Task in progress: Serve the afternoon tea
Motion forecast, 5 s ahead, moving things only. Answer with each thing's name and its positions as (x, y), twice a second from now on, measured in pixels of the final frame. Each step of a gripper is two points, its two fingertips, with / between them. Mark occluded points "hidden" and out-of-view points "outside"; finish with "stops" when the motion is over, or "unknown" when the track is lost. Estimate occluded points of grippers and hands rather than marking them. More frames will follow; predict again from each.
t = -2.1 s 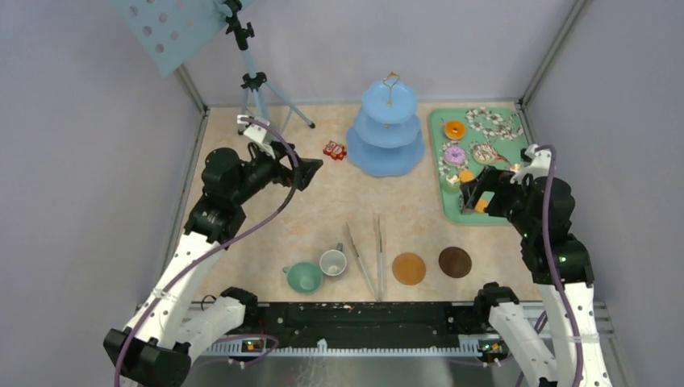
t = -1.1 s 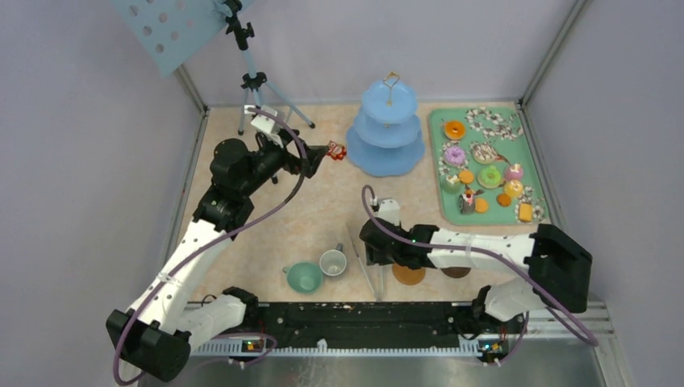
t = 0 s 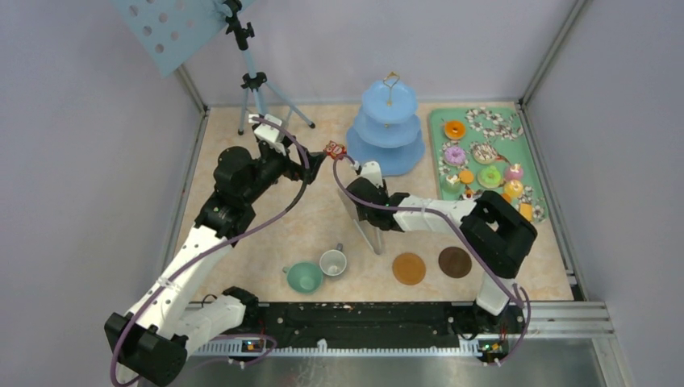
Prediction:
metal tongs: (363, 219) (361, 218) (357, 217) (360, 216) (381, 208) (429, 194) (456, 178) (460, 172) (460, 169) stops
robot's left gripper: (297, 138)/(325, 152) (297, 139)/(326, 153) (298, 139)/(326, 154) (298, 139)/(326, 154) (298, 140)/(327, 154) (310, 133)/(336, 148) (316, 129)/(341, 145) (312, 146)/(338, 162) stops
robot's right gripper: (365, 206)/(378, 203) (360, 230)/(386, 216) (354, 230)/(378, 218) (355, 227)/(372, 219) (373, 211)/(389, 207) (425, 194)/(442, 194) (457, 183)/(473, 186) (456, 170)/(471, 173) stops

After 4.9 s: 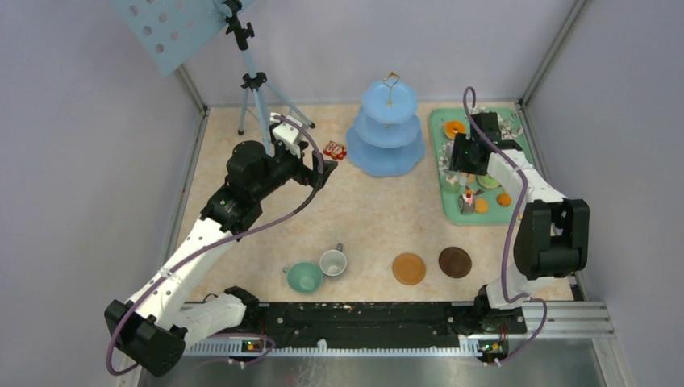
metal tongs: (458, 168) (451, 158) (432, 160) (422, 158) (418, 156) (428, 154) (442, 151) (456, 149) stops
purple donut: (455, 155) (446, 142) (424, 144) hidden hidden hidden hidden hidden hidden hidden hidden
robot's right gripper: (453, 168)/(468, 170) (447, 165)/(461, 166) (420, 167)/(434, 167) (412, 162)/(425, 161) (409, 160)/(422, 159) (410, 163)/(425, 161) (435, 176)/(451, 176) (452, 155)/(468, 158) stops

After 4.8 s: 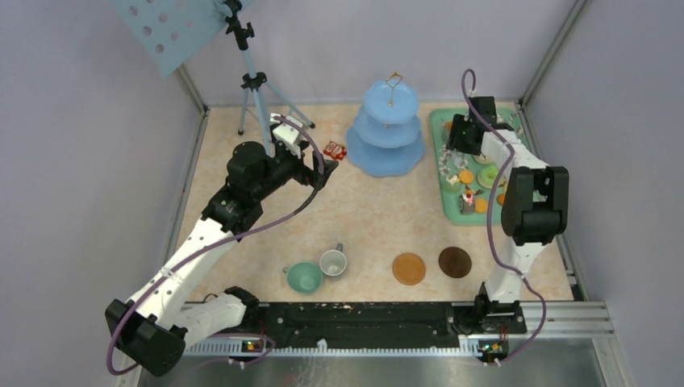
metal tongs: (455, 142) (445, 156) (416, 166) (388, 173) (374, 166) (371, 160) (370, 158) (372, 166) (408, 184) (463, 181) (478, 167)
orange donut: (452, 128) (440, 138) (407, 149) (376, 155) (365, 146) hidden hidden (364, 138) stops
robot's right gripper: (450, 147)/(464, 150) (432, 171)/(446, 172) (411, 182)/(425, 181) (382, 179)/(396, 176) (366, 171)/(379, 168) (366, 163)/(379, 160) (365, 162)/(379, 159) (365, 170)/(382, 167) (394, 195)/(411, 190) (466, 175)/(485, 180) (476, 165)/(494, 171)

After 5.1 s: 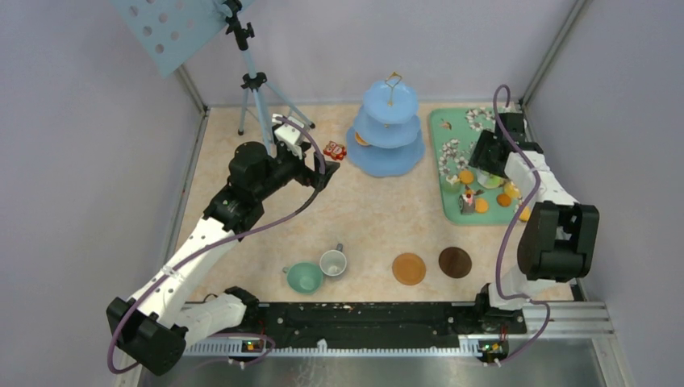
metal tongs: (482, 163) (482, 160) (469, 157) (419, 179) (395, 177) (382, 170) (393, 172) (433, 179) (473, 186) (482, 188) (483, 188)
white drizzled donut: hidden hidden hidden (407, 164) (383, 163) (370, 156) stops
robot's right gripper: (475, 165)/(493, 172) (474, 165)/(489, 170) (468, 155)/(483, 158) (409, 189)/(423, 188) (387, 182)/(401, 179) (376, 175)/(389, 172) (375, 175)/(393, 172) (419, 188)/(437, 185) (478, 188)/(497, 195) stops

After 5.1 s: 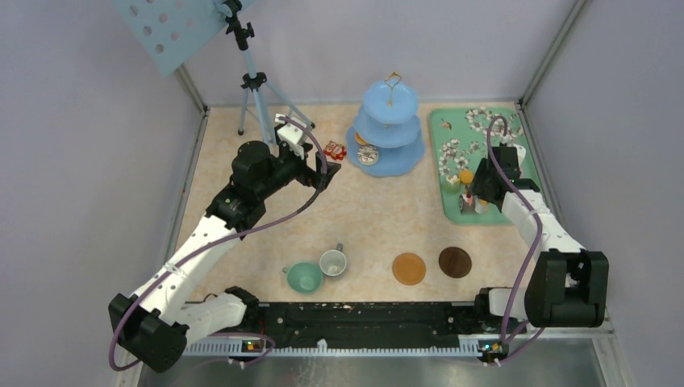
metal tongs: (483, 188) (477, 185) (434, 174) (411, 174) (411, 169) (413, 167) (426, 176) (447, 189) (466, 200) (466, 203) (466, 207)
green donut: hidden hidden (426, 155) (399, 159) (402, 156) stops
robot's left gripper: (314, 147)/(340, 164) (314, 147)/(340, 164) (314, 147)/(340, 165) (314, 147)/(340, 165) (314, 147)/(340, 165) (314, 148)/(340, 165) (315, 148)/(341, 165) (322, 143)/(347, 159) (323, 105)/(349, 124) (318, 128)/(345, 146) (316, 127)/(344, 145)
robot's right gripper: (478, 190)/(495, 196) (477, 189)/(492, 194) (424, 177)/(438, 176) (405, 178)/(419, 177) (406, 175)/(420, 173) (402, 169)/(421, 167) (421, 180)/(440, 177) (458, 200)/(477, 203) (461, 209)/(480, 214) (461, 215)/(479, 219) (459, 216)/(474, 219)

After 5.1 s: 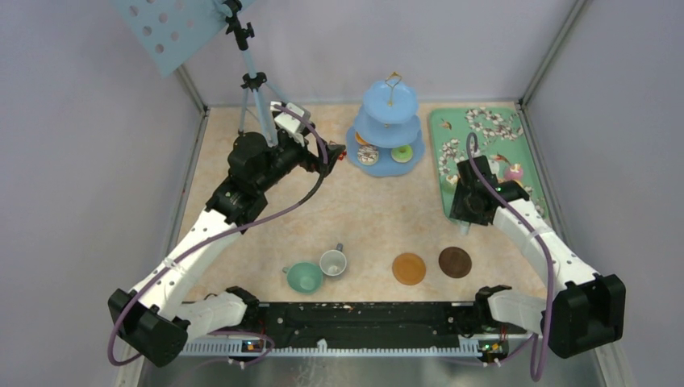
metal tongs: (466, 207) (466, 207) (467, 209) (466, 212) (465, 212) (464, 217) (463, 221) (462, 200) (432, 147) (428, 143) (424, 138)
chocolate cake slice with cherry: hidden hidden hidden hidden hidden hidden hidden (463, 178) (424, 124) (418, 124) (412, 125)
robot's right gripper: (458, 215)/(473, 218) (458, 215)/(472, 218) (460, 214)/(473, 217) (457, 215)/(472, 220) (458, 214)/(472, 218) (453, 218)/(470, 225) (458, 220)/(467, 224) (458, 202)/(468, 205) (427, 148)/(436, 149) (418, 144)/(427, 145) (414, 134)/(423, 134)

